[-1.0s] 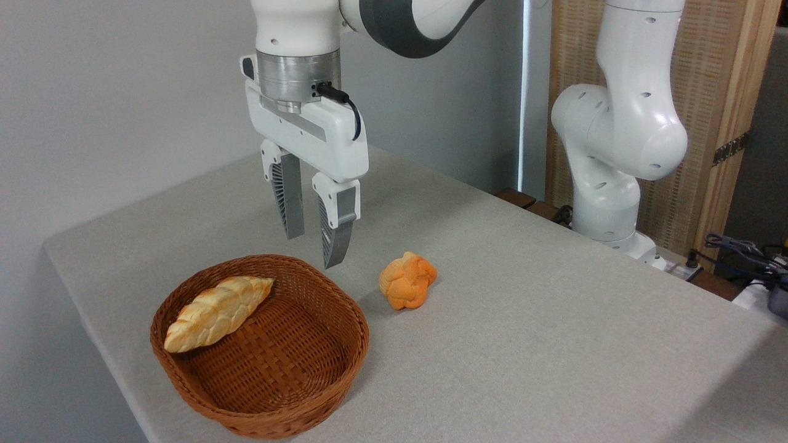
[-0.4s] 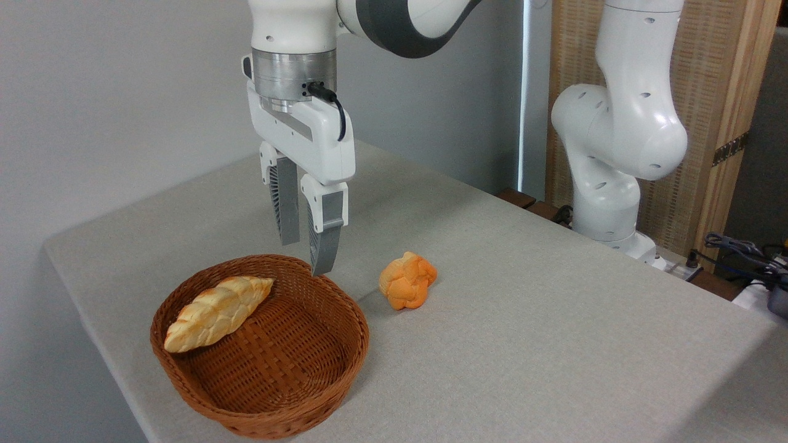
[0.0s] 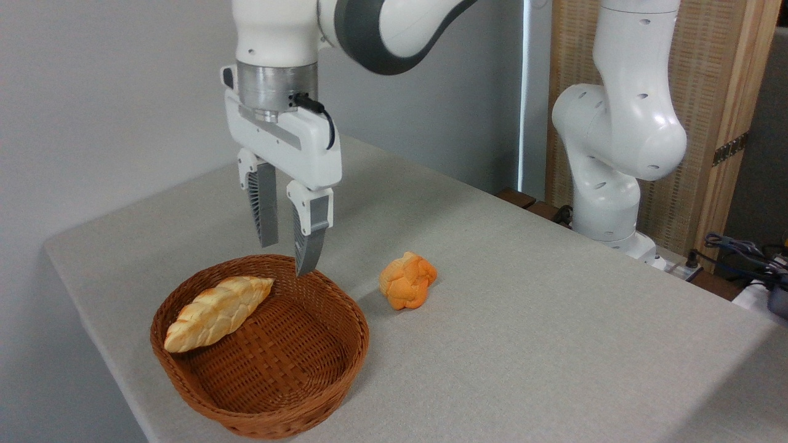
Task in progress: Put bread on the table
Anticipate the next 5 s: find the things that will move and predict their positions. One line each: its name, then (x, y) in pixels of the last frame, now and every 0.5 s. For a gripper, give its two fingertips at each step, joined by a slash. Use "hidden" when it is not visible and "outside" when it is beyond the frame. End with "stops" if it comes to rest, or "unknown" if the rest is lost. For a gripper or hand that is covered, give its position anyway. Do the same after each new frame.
long braided bread loaf: (217, 314) (217, 314) (217, 314) (217, 314) (217, 314) (218, 316) (243, 289) (286, 244) (316, 241) (347, 239) (366, 246)
robot gripper: (270, 245)/(304, 274) (218, 267)/(261, 296) (209, 289)/(250, 318) (215, 292)/(251, 323) (217, 292)/(246, 319) (219, 294)/(239, 313) (244, 268)/(261, 283) (284, 223)/(302, 236) (316, 223)/(331, 235) (347, 223)/(361, 234) (343, 216)/(363, 231)

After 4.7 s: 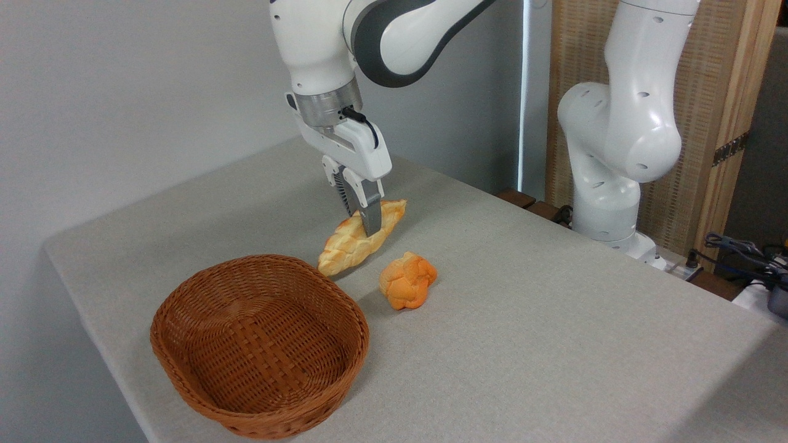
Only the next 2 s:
long braided bread loaf: (359, 237) (370, 252) (380, 267) (384, 273) (384, 273)
robot gripper: (359, 223)/(373, 234) (332, 211)/(356, 229) (304, 200)/(338, 224) (289, 211)/(329, 239) (285, 227)/(325, 258)

